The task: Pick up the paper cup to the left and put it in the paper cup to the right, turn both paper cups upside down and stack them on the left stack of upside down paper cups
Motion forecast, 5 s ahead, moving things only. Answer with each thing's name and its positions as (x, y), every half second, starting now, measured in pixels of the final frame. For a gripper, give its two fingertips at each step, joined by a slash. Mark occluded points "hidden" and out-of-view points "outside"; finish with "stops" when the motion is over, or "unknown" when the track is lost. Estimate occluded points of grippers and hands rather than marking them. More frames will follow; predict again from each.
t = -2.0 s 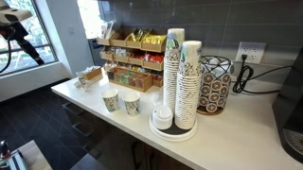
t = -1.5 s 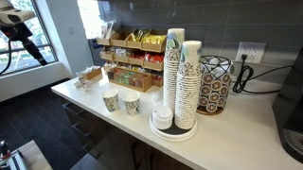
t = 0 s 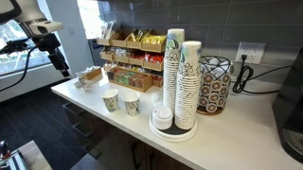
patterned paper cup: (110, 100) (110, 100) (110, 100) (110, 100) (110, 99) (109, 96) (111, 91) (114, 85) (117, 79) (124, 81) (130, 88)
gripper: (69, 76)/(68, 70) (86, 89)/(86, 82) (101, 96)/(102, 87) (106, 103)/(110, 94) (110, 104)/(112, 100) (110, 98)/(110, 97) (99, 87)/(99, 87) (97, 81)/(98, 81) (109, 77)/(109, 77) (122, 81)/(122, 81) (126, 88)/(127, 87)

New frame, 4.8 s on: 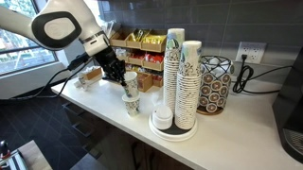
patterned paper cup: (130, 85) (131, 94) (131, 101) (130, 101) (130, 100) (129, 99) stops
patterned paper cup: (132, 104) (132, 104) (132, 104) (131, 104) (131, 103) (130, 101) stops
gripper: (125, 86)/(126, 85) (126, 90)/(127, 88) (123, 95)/(130, 87) (120, 101)/(129, 90) (119, 102)/(127, 92) (119, 99)/(126, 90) (118, 97)/(124, 89) (117, 98)/(124, 89) (115, 96)/(124, 87) (117, 95)/(127, 87) (119, 98)/(130, 90)

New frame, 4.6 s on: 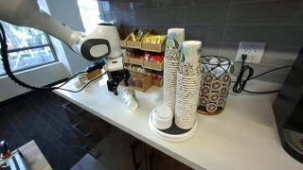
patterned paper cup: (129, 98) (129, 98) (128, 98) (128, 98) (130, 97) (131, 96) (132, 92) (133, 88) (135, 82) (138, 68) (137, 53)
patterned paper cup: (130, 99) (130, 99) (129, 99) (129, 99) (131, 98) (132, 97) (133, 93) (135, 89) (137, 81) (141, 66) (139, 51)
gripper: (117, 95)/(127, 87) (120, 98)/(131, 90) (124, 102)/(135, 94) (125, 106)/(137, 99) (128, 106)/(137, 101) (130, 105)/(139, 100) (136, 97)/(143, 89) (136, 91)/(143, 83) (141, 87)/(146, 78) (148, 64)/(148, 56) (147, 49)/(143, 43)

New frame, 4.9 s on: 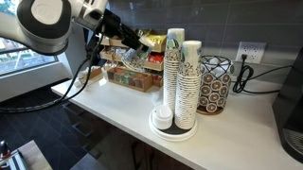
patterned paper cup: (137, 55) (137, 40) (136, 24) (146, 13) (156, 3) (164, 8) (172, 12) (174, 26) (175, 40) stops
patterned paper cup: (139, 53) (138, 37) (136, 21) (146, 10) (156, 0) (164, 5) (172, 9) (174, 23) (176, 37) stops
gripper: (147, 49)/(143, 43) (146, 37)/(140, 33) (143, 9)/(133, 11) outside outside outside outside outside/(168, 3) (180, 2)/(167, 8) outside outside

